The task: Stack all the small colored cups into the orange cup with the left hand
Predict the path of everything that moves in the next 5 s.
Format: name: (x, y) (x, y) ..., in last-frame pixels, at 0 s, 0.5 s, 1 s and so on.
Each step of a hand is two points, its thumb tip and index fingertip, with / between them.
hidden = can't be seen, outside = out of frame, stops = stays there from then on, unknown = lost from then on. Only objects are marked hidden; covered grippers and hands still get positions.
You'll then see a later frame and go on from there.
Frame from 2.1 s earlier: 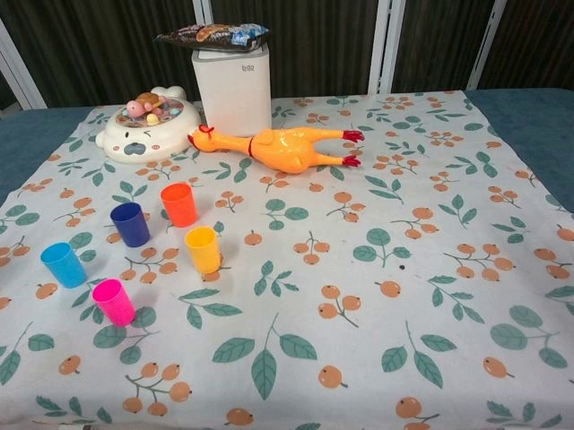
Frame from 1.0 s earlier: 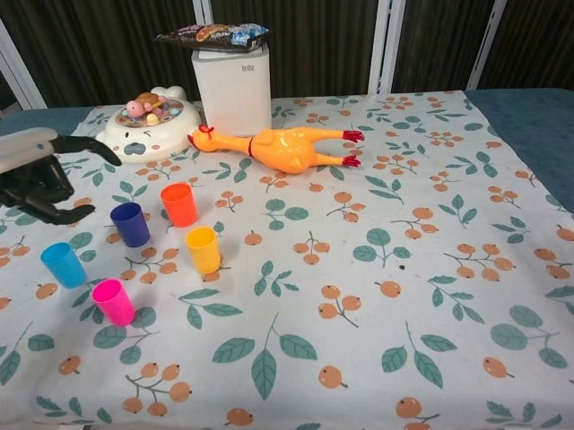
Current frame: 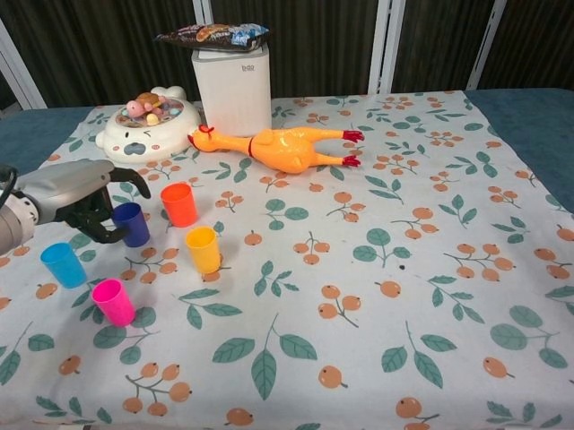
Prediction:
dark blue cup: (131, 225) (129, 221) (139, 196) (166, 140) (169, 176) (177, 199) (178, 203) hidden hidden (178, 203) (178, 203)
yellow cup: (204, 249) (204, 249) (204, 249) (204, 249) (204, 249) (204, 249) (204, 249) (204, 249) (204, 249) (202, 243) (189, 195)
left robot hand: (127, 230)/(148, 197) (119, 230)/(136, 204) (130, 204)/(144, 177) (158, 147)/(168, 119) (162, 184)/(173, 158) (165, 190)/(185, 129) (185, 236)/(220, 159) (205, 254)/(230, 210) (199, 256)/(220, 223) (197, 252)/(214, 225) (186, 204)/(199, 177)

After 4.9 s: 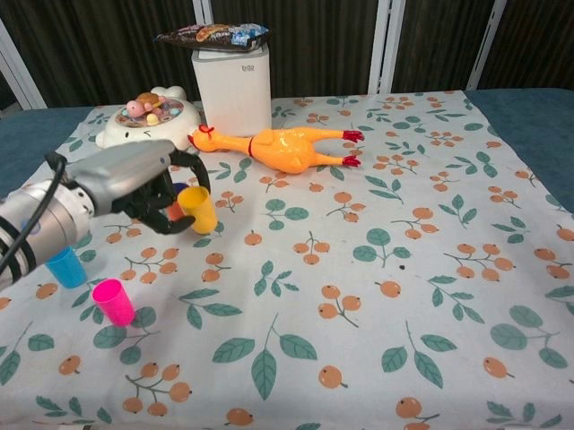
yellow cup: (197, 210) (169, 170) (169, 184) (178, 202) stops
light blue cup: (64, 265) (64, 265) (64, 265) (64, 265) (64, 265) (64, 265) (64, 266) (66, 257) (107, 201) (157, 157) (167, 172)
left robot hand: (194, 219)/(208, 192) (166, 177)/(177, 152) (161, 185)/(174, 147) (140, 204)/(163, 139) (65, 261)/(100, 202) (53, 274)/(83, 234) (55, 275)/(78, 246) (59, 266)/(77, 242) (102, 209)/(116, 186) (154, 164)/(164, 143) (163, 175)/(173, 144)

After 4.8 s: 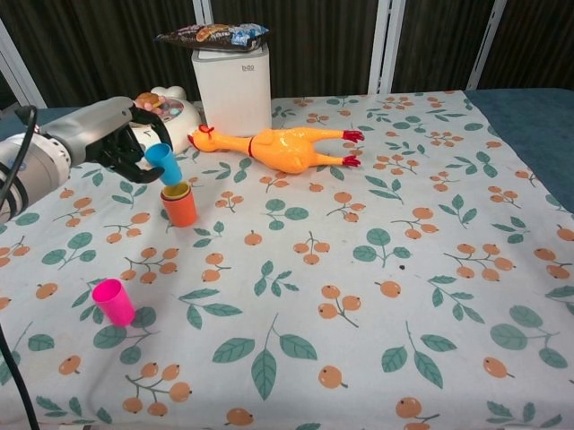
light blue cup: (164, 164) (172, 184) (178, 201) stops
pink cup: (114, 302) (114, 302) (114, 302) (114, 302) (114, 302) (114, 302) (114, 302) (112, 298) (129, 214) (155, 163) (167, 168)
left robot hand: (162, 170)/(170, 150) (165, 182)/(176, 136) (158, 195)/(176, 126) (94, 242)/(137, 150) (68, 325)/(120, 238) (97, 314)/(135, 259) (102, 315)/(130, 279) (103, 311)/(125, 283) (122, 225)/(138, 200) (151, 170)/(161, 149) (165, 173)/(173, 154)

